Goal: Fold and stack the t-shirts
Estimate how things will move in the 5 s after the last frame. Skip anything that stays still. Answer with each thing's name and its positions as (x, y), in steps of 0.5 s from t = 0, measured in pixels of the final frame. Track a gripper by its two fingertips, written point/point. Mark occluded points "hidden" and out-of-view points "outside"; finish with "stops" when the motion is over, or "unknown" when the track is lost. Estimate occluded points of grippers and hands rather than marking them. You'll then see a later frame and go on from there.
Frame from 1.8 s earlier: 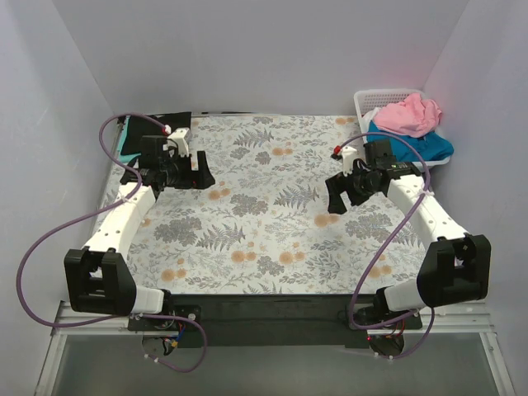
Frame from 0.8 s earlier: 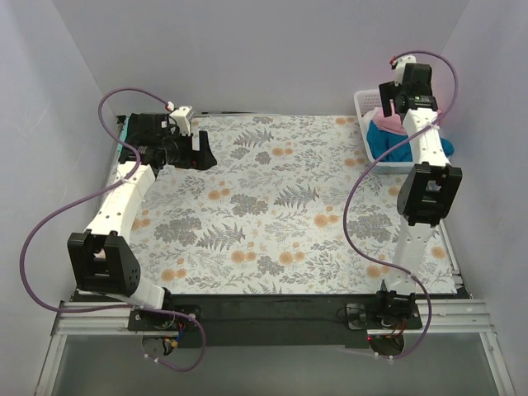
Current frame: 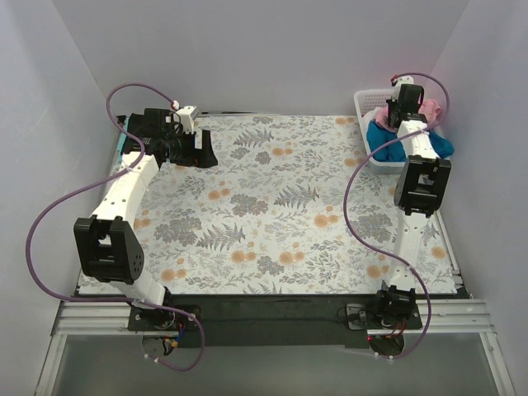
pink t-shirt: (408, 116) (403, 91) (375, 75) (304, 128) (272, 184) (262, 212) (264, 203) (264, 183) (264, 178) (264, 178) (259, 182)
robot's left gripper: (195, 159)/(218, 162) (196, 165)/(218, 167) (181, 155)/(201, 151) (170, 147)/(190, 144) (173, 173)/(193, 183) (223, 201)/(233, 216) (226, 186)/(234, 196) (228, 208)/(231, 212) (222, 180)/(230, 189) (218, 190)/(223, 196) (213, 202)/(218, 208)
robot's right gripper: (398, 119)/(398, 119) (414, 73)/(414, 73) (410, 28)/(410, 28) (325, 59)/(353, 33) (310, 173)/(326, 158) (302, 222)/(312, 213) (300, 194)/(303, 192) (290, 149)/(301, 138) (299, 211)/(307, 204) (294, 226)/(299, 223) (290, 224)/(291, 223)

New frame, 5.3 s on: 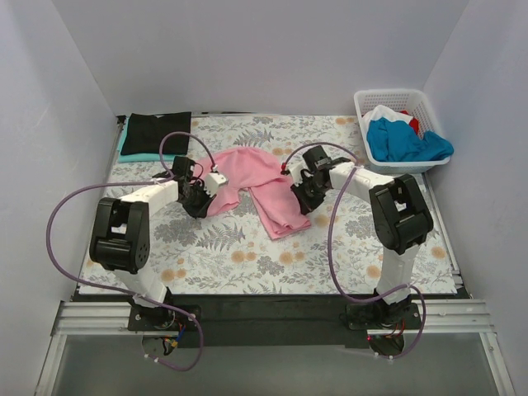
pink t-shirt: (256, 186) (260, 188) (260, 188) (260, 188) (260, 188) (260, 188) (260, 188) (260, 188) (260, 162) (242, 131) (258, 130)
robot's left gripper: (205, 215)/(206, 216) (203, 231)/(204, 233) (203, 232)/(204, 233) (203, 231)/(204, 232) (197, 222)/(202, 228) (200, 230)/(204, 241) (203, 231)/(205, 239) (196, 213)/(197, 214) (150, 128)/(152, 129) (96, 79)/(100, 79) (127, 72)/(130, 72)
robot's right gripper: (304, 213)/(304, 213) (318, 186)/(323, 180) (323, 200)/(328, 195) (325, 205)/(329, 201) (327, 202)/(327, 202) (327, 200)/(327, 200) (328, 200)/(328, 200) (330, 185)/(330, 185) (359, 97)/(359, 97) (409, 62)/(409, 62) (371, 61)/(371, 61)

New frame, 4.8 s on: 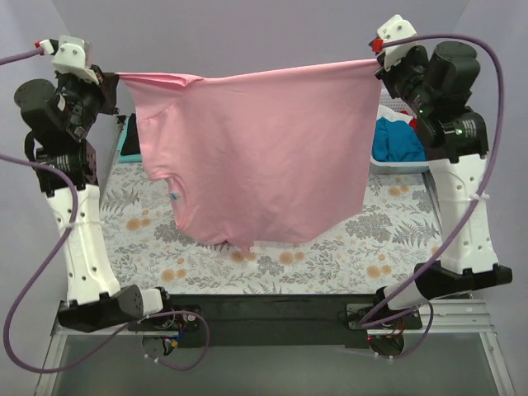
pink t-shirt: (256, 152) (262, 99) (248, 93) (260, 155) (264, 179) (263, 181) (264, 178) (266, 173) stops
robot's left gripper: (113, 73)/(115, 74) (118, 24)/(120, 25) (136, 87)/(139, 88) (181, 216)/(183, 217) (184, 247)/(185, 249) (178, 225)/(178, 227) (194, 188)/(194, 189) (197, 169)/(198, 171) (202, 171)/(202, 173) (204, 167)/(204, 168) (204, 160)/(204, 162)
robot's right gripper: (387, 59)/(387, 59) (373, 30)/(373, 30) (368, 78)/(368, 78) (346, 195)/(346, 195) (352, 225)/(352, 225) (354, 229)/(354, 229) (349, 206)/(349, 206) (352, 199)/(352, 199) stops

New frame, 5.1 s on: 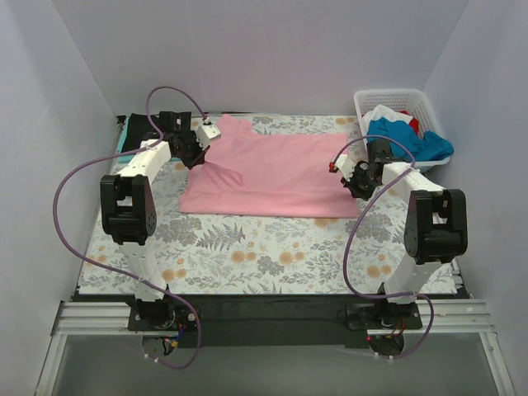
pink t-shirt: (267, 171) (267, 171) (267, 171) (267, 171) (267, 171) (267, 186) (267, 210) stops
robot's left gripper: (204, 161)/(204, 162) (204, 162)/(205, 163) (203, 162)/(204, 163) (173, 170)/(185, 178) (183, 200)/(190, 203) (182, 219)/(184, 220) (173, 237)/(179, 241) (187, 158)/(196, 162) (204, 158)/(213, 162) (205, 156)/(214, 160) (206, 154)/(216, 158)
robot's right gripper: (354, 196)/(354, 196) (354, 193)/(354, 193) (353, 193)/(353, 193) (355, 196)/(362, 187) (348, 209)/(351, 206) (351, 225)/(353, 221) (354, 254)/(357, 247) (352, 175)/(357, 170) (345, 169)/(352, 162) (346, 175)/(352, 168) (349, 173)/(349, 173)

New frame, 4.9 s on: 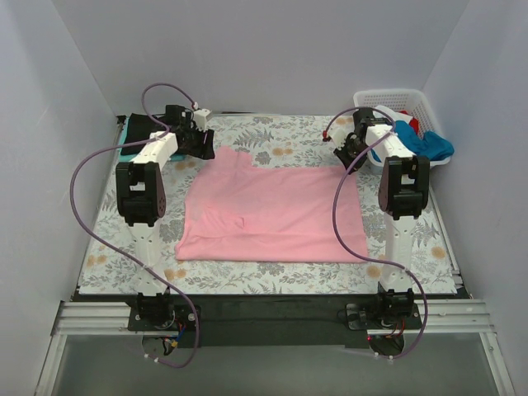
pink t-shirt: (269, 211) (269, 211) (269, 211) (269, 213) (270, 219) (271, 226) stops
robot's left gripper: (205, 153)/(215, 157) (213, 157)/(223, 161) (219, 153)/(220, 154) (214, 152)/(215, 152) (209, 168)/(210, 169) (202, 201)/(204, 202) (200, 219)/(202, 220) (200, 220)/(202, 221) (200, 211)/(202, 212) (199, 223)/(206, 231) (206, 208)/(215, 214)
robot's right gripper: (349, 173)/(349, 173) (349, 173)/(349, 173) (349, 173)/(349, 173) (354, 175)/(354, 175) (356, 192)/(356, 192) (355, 209)/(355, 209) (354, 215)/(354, 215) (355, 216)/(355, 216) (355, 198)/(355, 198) (356, 218)/(361, 205) (352, 215)/(356, 208)

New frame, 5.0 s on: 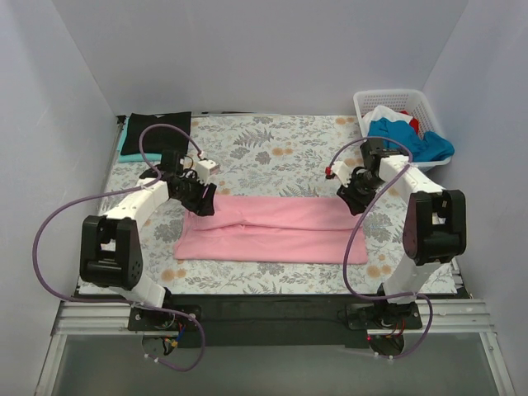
robot's left gripper: (205, 207)/(214, 213) (201, 211)/(212, 218) (203, 214)/(208, 217) (202, 230)/(203, 231) (201, 221)/(207, 229) (222, 219)/(226, 223) (220, 211)/(225, 218) (186, 190)/(197, 190) (187, 197)/(197, 196) (189, 196)/(190, 195) (184, 199)/(190, 198)
robot's right gripper: (352, 214)/(356, 206) (352, 220)/(355, 214) (352, 221)/(355, 215) (352, 221)/(355, 215) (353, 221)/(356, 215) (352, 221)/(355, 215) (352, 217)/(355, 210) (344, 203)/(349, 197) (342, 207)/(347, 201) stops

